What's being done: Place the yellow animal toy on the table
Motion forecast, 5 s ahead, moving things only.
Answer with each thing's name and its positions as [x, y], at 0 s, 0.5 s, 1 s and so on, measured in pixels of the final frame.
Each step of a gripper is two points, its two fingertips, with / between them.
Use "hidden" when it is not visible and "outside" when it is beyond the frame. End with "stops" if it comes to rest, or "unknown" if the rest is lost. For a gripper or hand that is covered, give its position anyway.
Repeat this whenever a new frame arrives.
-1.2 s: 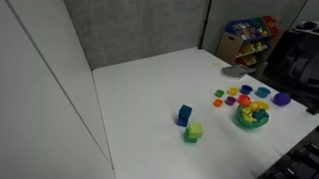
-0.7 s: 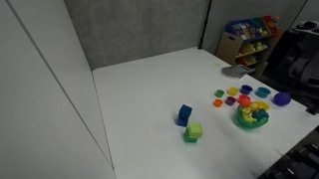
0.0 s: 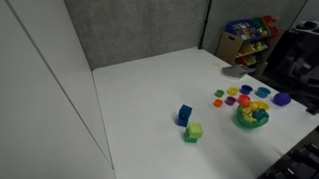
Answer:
yellow animal toy: [251, 108] [251, 108] [251, 108] [251, 108] [251, 108] [251, 108] [248, 105] [243, 102] [231, 100] [223, 105] [218, 111]
gripper: outside/[303, 74] [304, 75]/[284, 79] [291, 87]/[271, 89] [281, 98]/[262, 98] [273, 105]/[255, 106] [264, 109]/[251, 109] [257, 106]/[250, 107] [253, 100]/[246, 100] [239, 97]/[233, 99] [230, 103]/[224, 105] [224, 107]/[219, 110]

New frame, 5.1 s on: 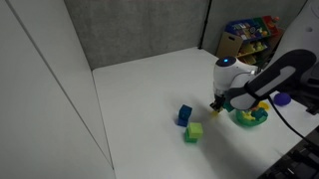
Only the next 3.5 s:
yellow animal toy: [217, 111] [218, 114] [223, 122] stops
gripper: [224, 107]/[219, 110] [222, 105]/[215, 110] [221, 105]/[209, 113] [222, 100]/[209, 107] [228, 90]/[214, 94] [244, 74]/[228, 77] [267, 53]/[250, 56] [285, 35]/[266, 37]

